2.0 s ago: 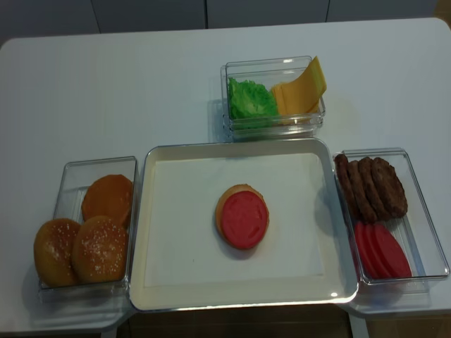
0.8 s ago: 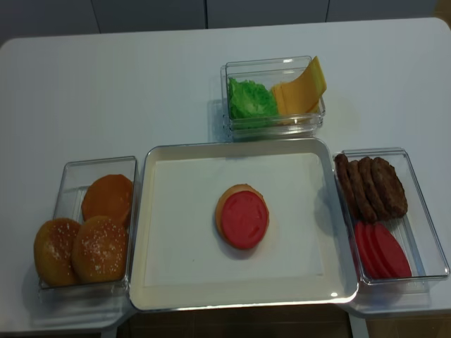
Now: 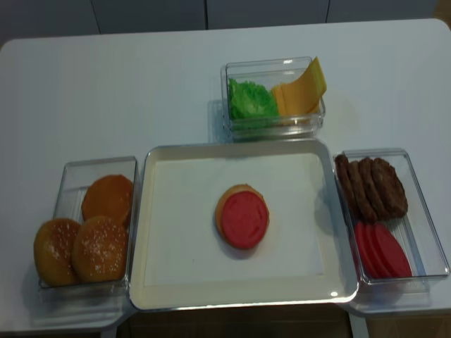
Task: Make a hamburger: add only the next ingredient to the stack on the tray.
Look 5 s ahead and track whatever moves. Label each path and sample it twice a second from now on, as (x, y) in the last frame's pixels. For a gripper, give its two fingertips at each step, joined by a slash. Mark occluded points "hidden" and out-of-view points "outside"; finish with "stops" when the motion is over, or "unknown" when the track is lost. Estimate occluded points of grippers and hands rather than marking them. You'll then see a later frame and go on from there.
brown meat patty: (347, 186) (347, 186) (347, 186) (347, 186) (348, 186) (350, 186) (351, 186) (349, 173) (343, 139) (302, 147) (252, 188)
black robot gripper: outside outside (416, 169)/(444, 163) (342, 157)/(378, 148) (327, 174)/(355, 166) (335, 173)/(351, 169) (339, 173)/(350, 170) (341, 155)/(352, 153) (339, 121)/(351, 118) (299, 134)/(311, 131) (239, 191)/(252, 182)

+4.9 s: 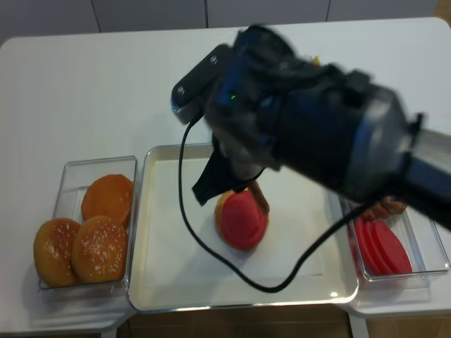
brown meat patty: (252, 188) (253, 187) (256, 193) (256, 194) (255, 194) (256, 194) (256, 195) (255, 197) (250, 207) (243, 221) (243, 221)
black robot gripper: (240, 191)/(252, 182) (239, 193)/(252, 183) (240, 197)/(254, 187) (240, 198)/(254, 188) (237, 196)/(252, 186) (234, 198)/(250, 187) (231, 203)/(251, 187) (227, 208)/(256, 183) (223, 213)/(260, 178) (221, 213)/(264, 173) (235, 183)/(277, 151)

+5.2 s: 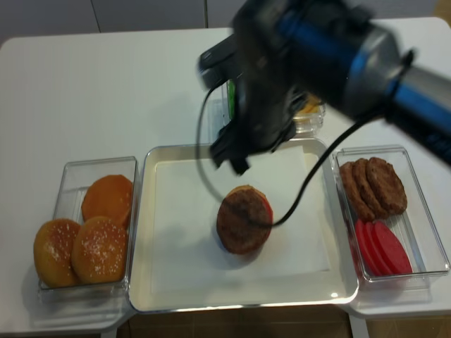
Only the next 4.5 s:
black robot gripper: (240, 174)/(280, 144) (311, 113)/(349, 102) (383, 78)/(424, 77) (424, 161)/(450, 159) outside outside outside outside outside outside

